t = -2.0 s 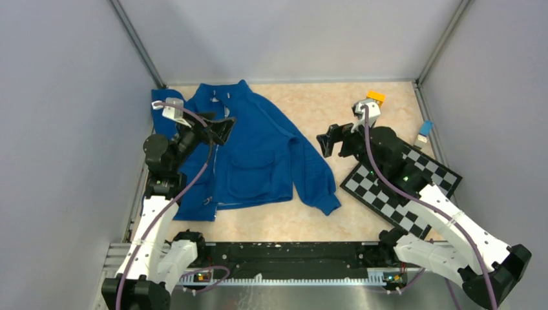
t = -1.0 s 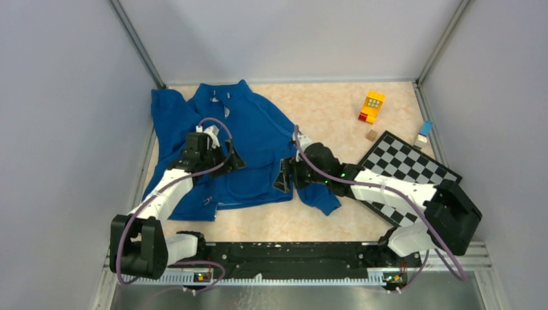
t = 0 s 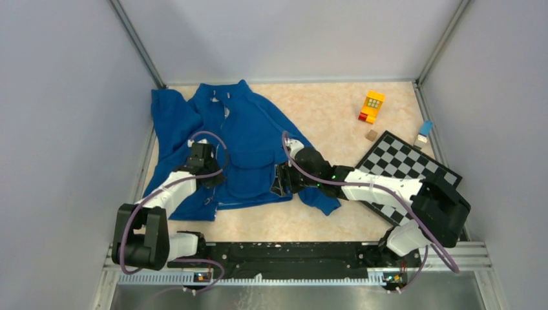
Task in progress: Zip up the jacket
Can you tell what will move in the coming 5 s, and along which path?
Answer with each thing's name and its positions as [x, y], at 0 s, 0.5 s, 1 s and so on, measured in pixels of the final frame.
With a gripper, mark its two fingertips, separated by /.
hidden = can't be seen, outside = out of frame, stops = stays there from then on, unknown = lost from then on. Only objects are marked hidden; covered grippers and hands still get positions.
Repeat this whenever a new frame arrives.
robot's left gripper: [223, 180]/[223, 180] [230, 177]/[230, 177] [231, 178]/[231, 178] [231, 177]/[231, 177] [230, 178]/[230, 178] [230, 176]/[230, 176] [239, 177]/[239, 177] [244, 183]/[255, 179] [260, 175]/[268, 171] [271, 179]/[277, 177] [273, 175]/[276, 173]
robot's right gripper: [271, 189]/[283, 184] [257, 197]/[268, 180] [242, 202]/[246, 186] [235, 198]/[241, 185] [233, 190]/[237, 183] [242, 181]/[242, 181] [266, 176]/[266, 176] [280, 177]/[280, 177] [284, 178]/[284, 177] stops

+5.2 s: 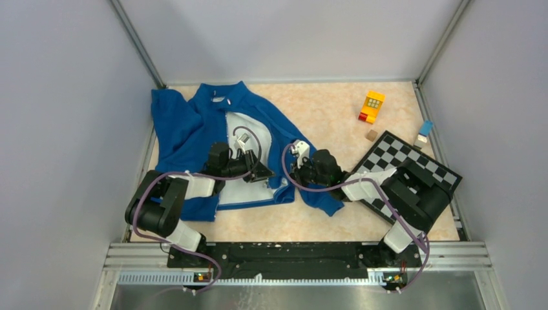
robot's left gripper: [274, 174]/[275, 174] [277, 174]/[277, 174] [272, 171]/[272, 171] [272, 173]/[272, 173] [270, 173]/[272, 173] [268, 177]/[277, 176] [269, 179]/[276, 179] [278, 179]/[287, 181] [265, 166]/[269, 166] [272, 169]/[272, 169] [270, 171]/[270, 171]
robot's right gripper: [285, 177]/[285, 177] [286, 178]/[288, 176] [277, 162]/[288, 157] [261, 152]/[275, 153] [263, 157]/[263, 157] [261, 156]/[261, 156] [260, 155]/[260, 155] [261, 154]/[262, 154] [260, 153]/[260, 153] [260, 154]/[260, 154] [278, 155]/[288, 150]

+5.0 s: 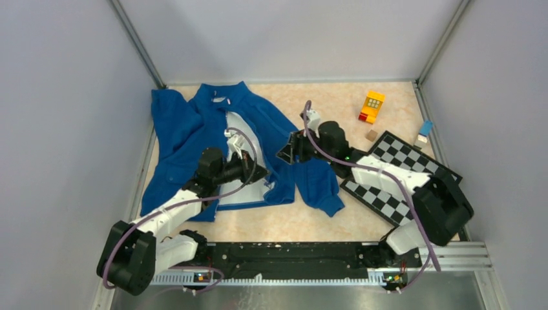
robot's left gripper: [271, 171]/[271, 171] [271, 165]/[271, 165] [272, 165]/[272, 165] [269, 161]/[269, 161] [263, 151]/[263, 151] [262, 152]/[262, 152] [259, 152]/[259, 152] [259, 154]/[259, 154] [260, 154]/[260, 154] [261, 155]/[261, 155] [243, 157]/[254, 158]
robot's right gripper: [277, 154]/[287, 150] [276, 173]/[279, 168] [272, 179]/[273, 177] [273, 176]/[273, 176] [266, 184]/[266, 184] [271, 185]/[274, 184] [260, 163]/[268, 158] [259, 165]/[261, 164] [256, 166]/[261, 162] [259, 164]/[259, 164] [257, 170]/[257, 170]

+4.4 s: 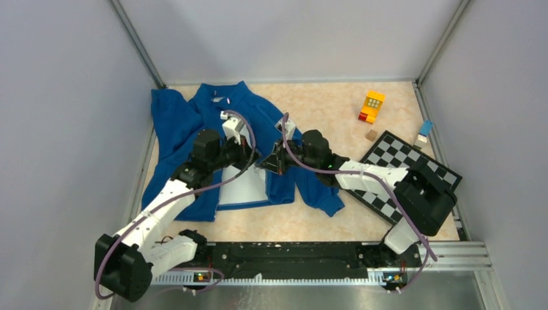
robot's left gripper: [261, 155]/[261, 155] [244, 157]/[255, 157] [223, 179]/[235, 177] [222, 185]/[229, 184] [220, 180]/[225, 180] [220, 181]/[220, 181] [228, 150]/[228, 150] [220, 162]/[230, 160] [229, 185]/[236, 183] [231, 184]/[237, 183] [233, 180]/[233, 180]
robot's right gripper: [259, 164]/[259, 164] [258, 170]/[258, 170] [262, 174]/[262, 174] stops

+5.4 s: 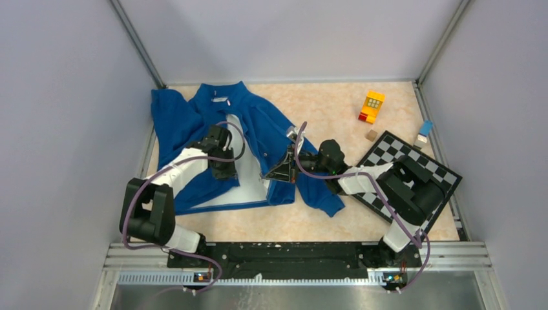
robot's left gripper: [230, 178]/[235, 177] [232, 186]/[237, 185] [233, 183]/[233, 183] [241, 179]/[241, 179] [244, 176]/[244, 176] stops

